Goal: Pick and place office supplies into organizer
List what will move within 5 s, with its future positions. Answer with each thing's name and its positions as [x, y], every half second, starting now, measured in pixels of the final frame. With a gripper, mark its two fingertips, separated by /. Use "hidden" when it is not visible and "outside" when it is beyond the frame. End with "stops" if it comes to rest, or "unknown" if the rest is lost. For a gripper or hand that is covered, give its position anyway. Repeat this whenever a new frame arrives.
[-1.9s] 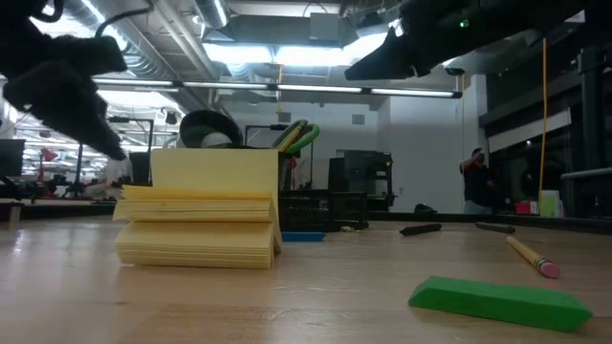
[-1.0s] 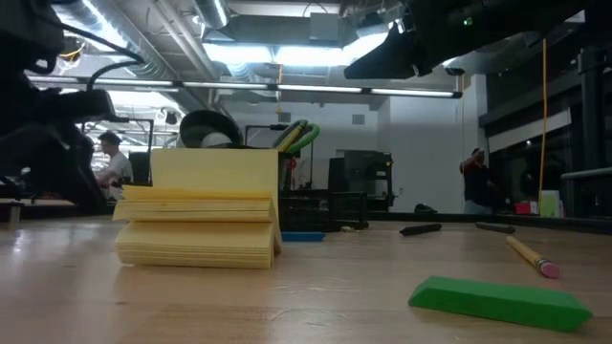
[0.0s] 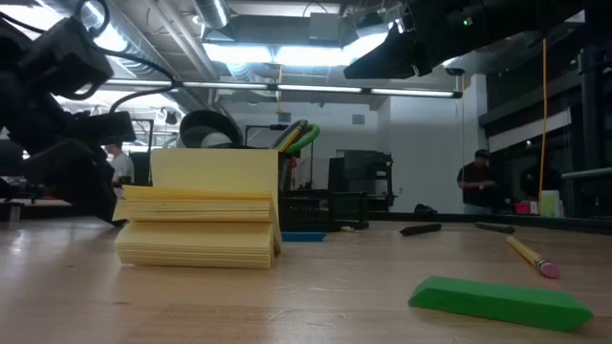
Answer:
robot's left gripper: [125, 224]/[121, 227] [132, 224]/[127, 228] [131, 227]/[125, 230] [127, 229]/[124, 231] [145, 214]/[143, 215] [163, 184]/[161, 184] [191, 112]/[189, 110] [200, 61]/[198, 58] [228, 41]/[226, 39] [284, 54]/[285, 53] [317, 80]/[320, 81]
robot's right gripper: [345, 74]/[345, 74] [345, 74]/[345, 74] [345, 74]/[345, 74] [345, 74]/[345, 74] [345, 74]/[345, 74] [344, 72]/[344, 73] [344, 72]/[344, 73] [341, 63]/[341, 64] [352, 39]/[352, 40] [358, 39]/[358, 39] [371, 47]/[371, 47]

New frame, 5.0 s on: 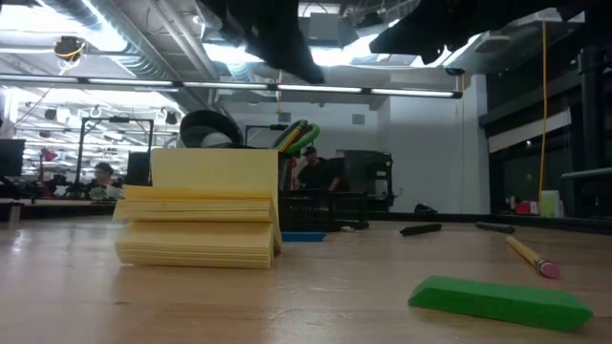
robot's left gripper: [317, 80]/[320, 81] [298, 121]/[302, 122] [294, 162]/[298, 165] [282, 182]/[286, 185] [280, 186]/[284, 190] [279, 189]/[283, 193] [278, 186]/[285, 190] [320, 133]/[326, 135] [309, 30]/[314, 29] [278, 14]/[280, 6] outside
robot's right gripper: [371, 47]/[371, 47] [373, 52]/[373, 52] [374, 53]/[374, 54] [375, 55]/[374, 56] [375, 55]/[374, 56] [375, 56]/[374, 56] [375, 56]/[374, 56] [375, 56]/[374, 56] [383, 47]/[383, 47] [399, 30]/[398, 30] [402, 36]/[402, 37]

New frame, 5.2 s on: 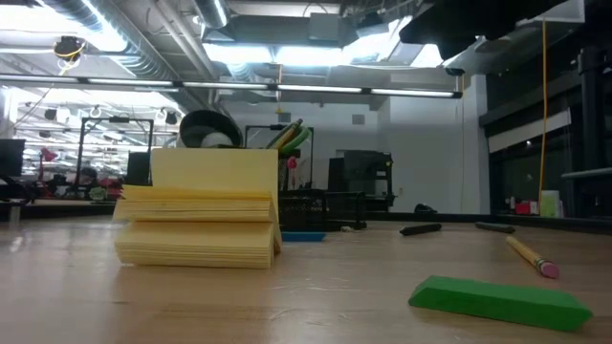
yellow sticky note pad: [199, 210] [199, 210] [199, 210] [199, 210] [199, 210] [199, 210] [199, 210] [199, 211] [202, 214] [219, 210] [219, 210]
robot's left gripper: outside [211, 8]/outside outside outside [180, 71]/[161, 75] [184, 93]/[146, 106] [166, 163]/[129, 189] [183, 172]/[144, 199] [192, 218]/[148, 249] [214, 192]/[180, 223] [229, 182]/[199, 212]
robot's right gripper: [403, 36]/[402, 37] [412, 35]/[411, 36] [412, 35]/[412, 36] [414, 38]/[413, 39] [420, 55]/[420, 55] [423, 60]/[422, 61] stops

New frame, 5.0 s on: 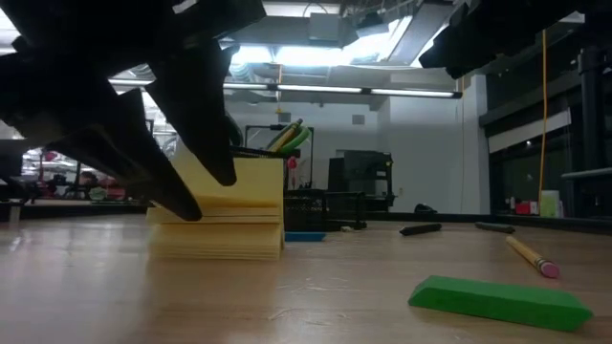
yellow sticky note pad: [219, 210] [221, 208] [221, 208] [224, 207] [227, 207] [232, 183] [279, 89] [323, 52] [336, 35] [340, 27] [345, 20]
robot's left gripper: [229, 182]/[199, 212] [241, 192]/[213, 221] [238, 196]/[215, 223] [225, 198]/[205, 222] [212, 204]/[209, 207] [217, 159]/[216, 160] [256, 68]/[256, 69] [307, 24]/[307, 25] [316, 19]/[317, 19] [319, 15]/[319, 16] outside
robot's right gripper: [424, 63]/[423, 63] [424, 63]/[423, 63] [424, 63]/[423, 63] [424, 63]/[423, 63] [424, 63]/[423, 63] [424, 62]/[423, 63] outside outside outside outside outside

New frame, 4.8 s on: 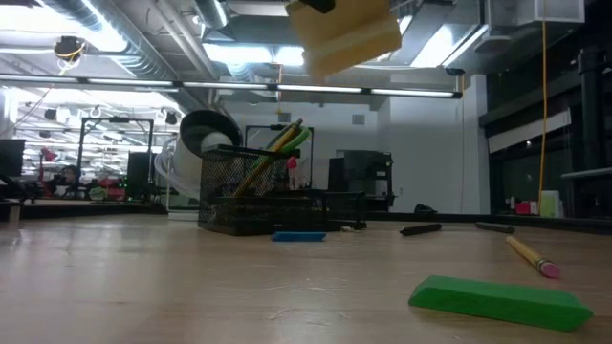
yellow sticky note pad: [343, 23] [347, 16] [350, 10] [347, 7] [340, 26] [339, 57] [345, 60] [343, 70] [343, 89] [349, 118] [351, 140]
robot's left gripper: [324, 2]/[324, 3] outside outside outside outside outside outside outside [208, 25]/[208, 25] stops
robot's right gripper: outside outside outside outside [345, 9]/[344, 8] [340, 50]/[339, 50] [352, 47]/[351, 47] [348, 65]/[347, 64] [341, 71]/[341, 71] [347, 109]/[347, 108] [355, 132]/[354, 131]

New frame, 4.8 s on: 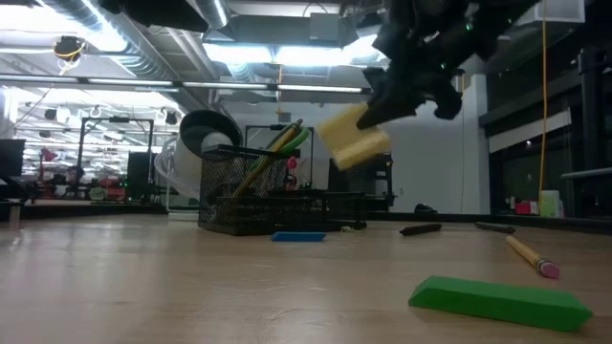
yellow sticky note pad: [352, 136] [349, 148] [338, 163] [325, 179] [324, 191] [323, 198] stops
robot's left gripper: [205, 28]/[205, 28] [206, 28]/[206, 28] [208, 30]/[208, 30] [213, 36]/[213, 36] [213, 40]/[213, 40] [213, 40]/[213, 41] [213, 40]/[213, 40] [214, 37]/[214, 37] outside [173, 6]/[173, 6] outside
robot's right gripper: [357, 126]/[356, 126] [356, 139]/[355, 138] [343, 157]/[342, 156] [332, 169]/[330, 168] [329, 183]/[327, 183] [332, 186]/[324, 182] [328, 183]/[321, 180] [337, 144]/[333, 142] [347, 99]/[343, 98] [346, 94]/[341, 93] [344, 87]/[339, 87]

